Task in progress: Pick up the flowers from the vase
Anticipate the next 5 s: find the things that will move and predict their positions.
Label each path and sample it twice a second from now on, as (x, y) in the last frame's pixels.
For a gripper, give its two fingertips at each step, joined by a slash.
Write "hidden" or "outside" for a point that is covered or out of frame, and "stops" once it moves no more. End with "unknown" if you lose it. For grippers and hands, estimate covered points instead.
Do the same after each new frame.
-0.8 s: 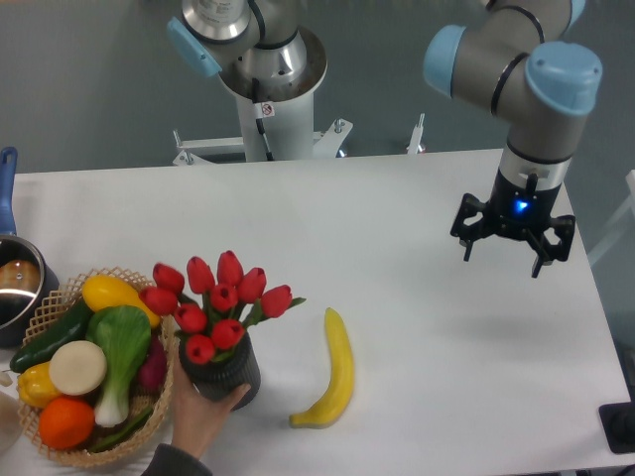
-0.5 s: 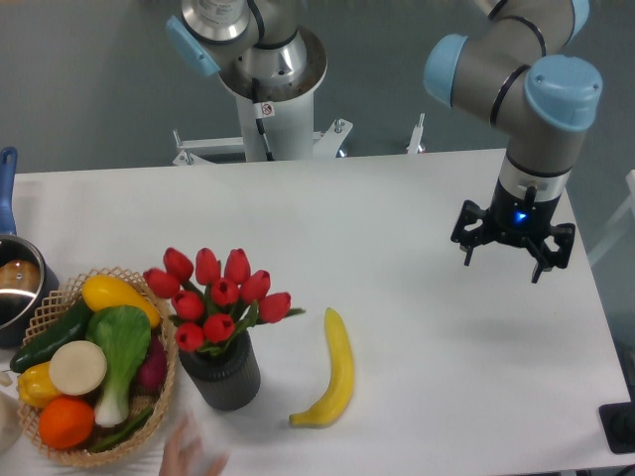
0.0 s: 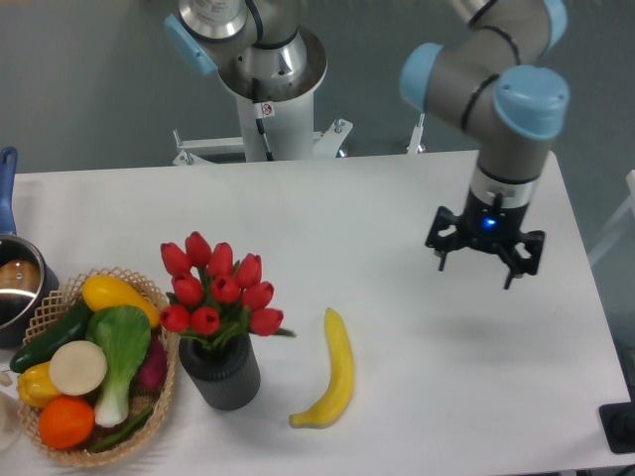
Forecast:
bouquet of red tulips: (219, 299) (219, 299) (219, 299) (219, 299) (215, 303) (197, 307) (189, 312) (187, 299) (199, 267) (269, 258) (379, 267)
gripper: (505, 281)/(446, 264) (414, 296)/(359, 275) (321, 303)/(274, 268) (298, 316)/(254, 273) (272, 343)/(231, 294) (229, 349)/(194, 294) (195, 325)/(195, 325) (194, 304)/(194, 304) (205, 280)/(205, 280) (236, 250)/(236, 250) (404, 259)/(404, 259)

